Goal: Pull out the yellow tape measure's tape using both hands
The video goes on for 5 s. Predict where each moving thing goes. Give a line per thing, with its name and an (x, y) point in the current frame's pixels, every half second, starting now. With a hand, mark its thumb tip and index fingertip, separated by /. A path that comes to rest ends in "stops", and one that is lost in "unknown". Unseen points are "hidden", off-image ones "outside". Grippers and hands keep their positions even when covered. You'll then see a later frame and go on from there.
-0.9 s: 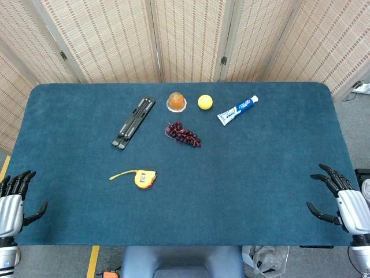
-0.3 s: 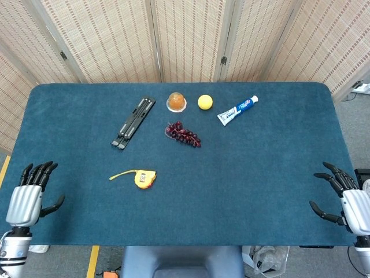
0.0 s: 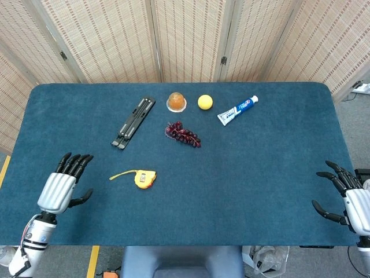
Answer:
yellow tape measure: (145, 178) (145, 178) (145, 178) (145, 178) (145, 178) (147, 177) (149, 173) (156, 172) (162, 172) (165, 174) (167, 175)
left robot hand: (91, 189)/(92, 156) (124, 196)/(133, 164) (132, 193)/(142, 163) (138, 191)/(147, 165) (141, 189)/(149, 167) (143, 187)/(148, 167) (146, 183)/(150, 163) (151, 183)/(158, 161) (156, 183)/(164, 159) (160, 185)/(168, 161) (162, 186)/(170, 162)
right robot hand: (313, 201)/(317, 173) (314, 200)/(318, 172) (317, 200)/(322, 173) (318, 201)/(323, 174) (319, 202)/(324, 174) (317, 201)/(322, 174) (300, 197)/(301, 170) (249, 185)/(245, 166) (208, 177)/(203, 162) (190, 175)/(186, 161) (185, 176)/(181, 163)

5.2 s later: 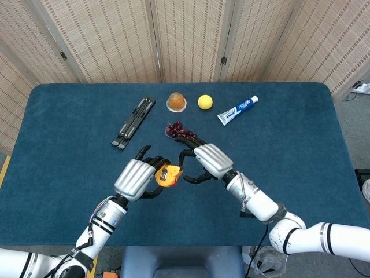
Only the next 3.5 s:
yellow tape measure: (168, 175) (165, 174) (162, 174) (161, 174) (155, 172) (145, 170) (141, 170) (140, 169)
left robot hand: (162, 186)/(170, 162) (160, 185)/(168, 162) (157, 184)/(164, 161) (156, 184)/(164, 161) (150, 183)/(157, 160) (140, 180)/(146, 159) (136, 180)/(142, 159) (135, 178)/(141, 158)
right robot hand: (184, 177)/(180, 165) (183, 179)/(180, 167) (184, 178)/(184, 170) (184, 174)/(185, 170) (193, 172)/(194, 168) (215, 172)/(216, 168) (237, 175)/(240, 171) (251, 177)/(253, 174)

